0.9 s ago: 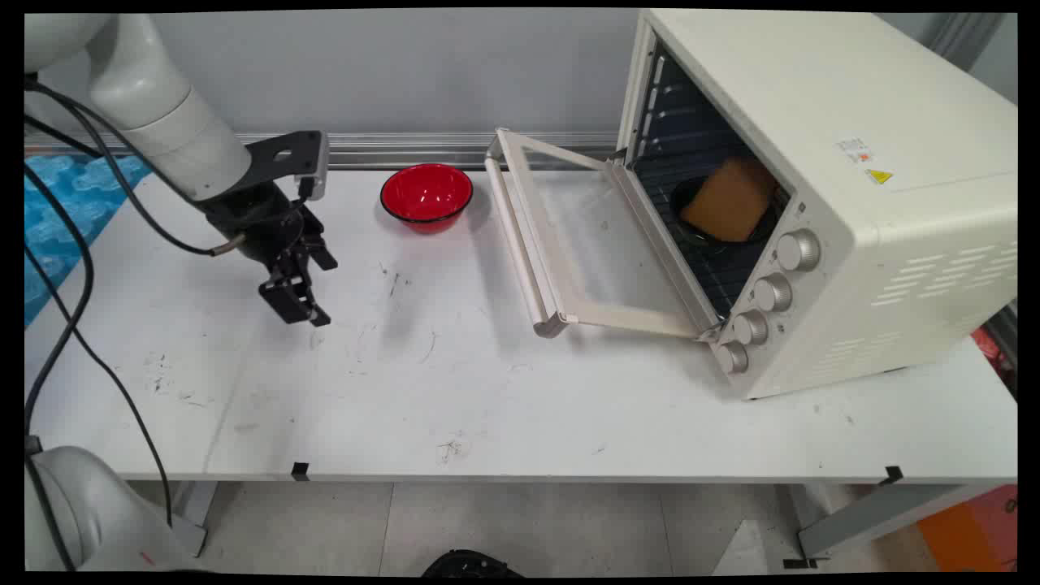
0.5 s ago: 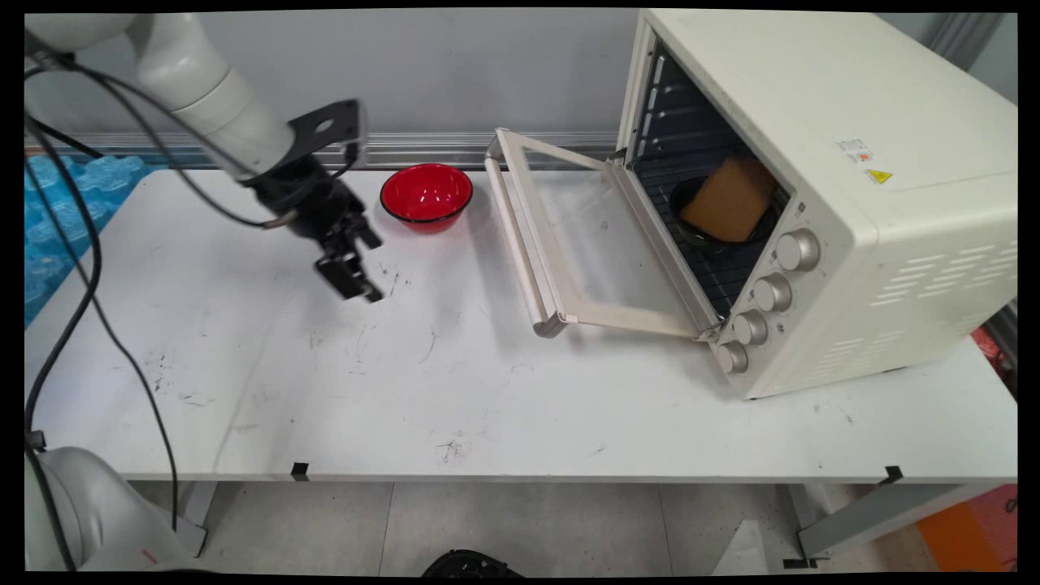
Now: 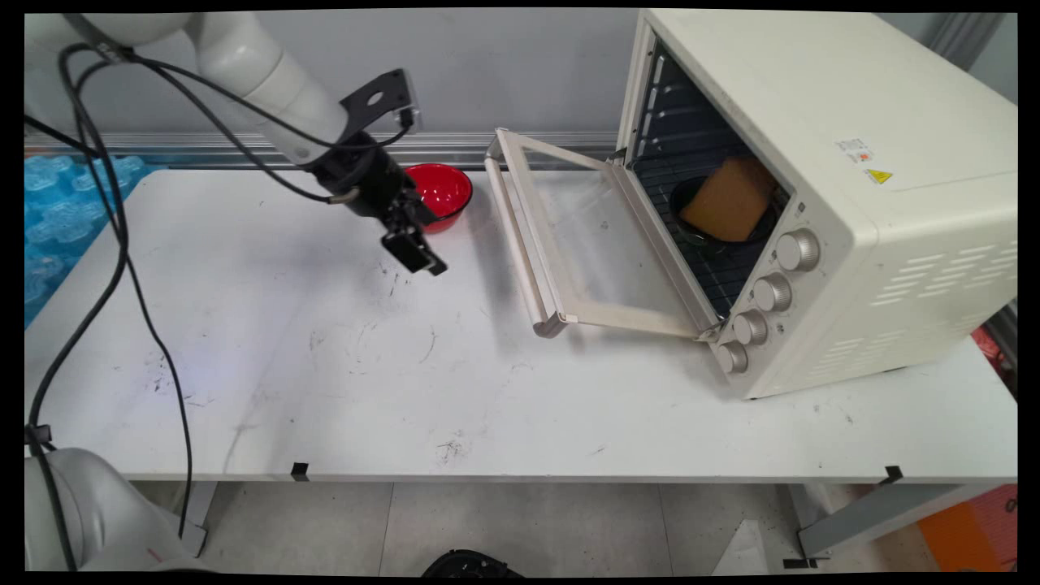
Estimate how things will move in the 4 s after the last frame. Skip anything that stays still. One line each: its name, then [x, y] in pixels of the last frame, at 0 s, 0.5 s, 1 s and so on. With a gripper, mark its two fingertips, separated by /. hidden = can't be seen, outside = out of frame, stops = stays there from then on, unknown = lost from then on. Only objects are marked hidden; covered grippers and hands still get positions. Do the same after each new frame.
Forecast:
cream oven door with glass window: [588, 236] [588, 236] [588, 236] [590, 234] [592, 231] [597, 225] [613, 211] [630, 197] [640, 190]
black robot gripper: [440, 270]/[431, 219] [481, 267]/[479, 251] [502, 271]/[500, 261] [518, 268]/[514, 260] [530, 260]/[526, 253] [543, 249]/[541, 243] [567, 226]/[565, 219] [593, 200]/[590, 193] [608, 185]/[605, 179]

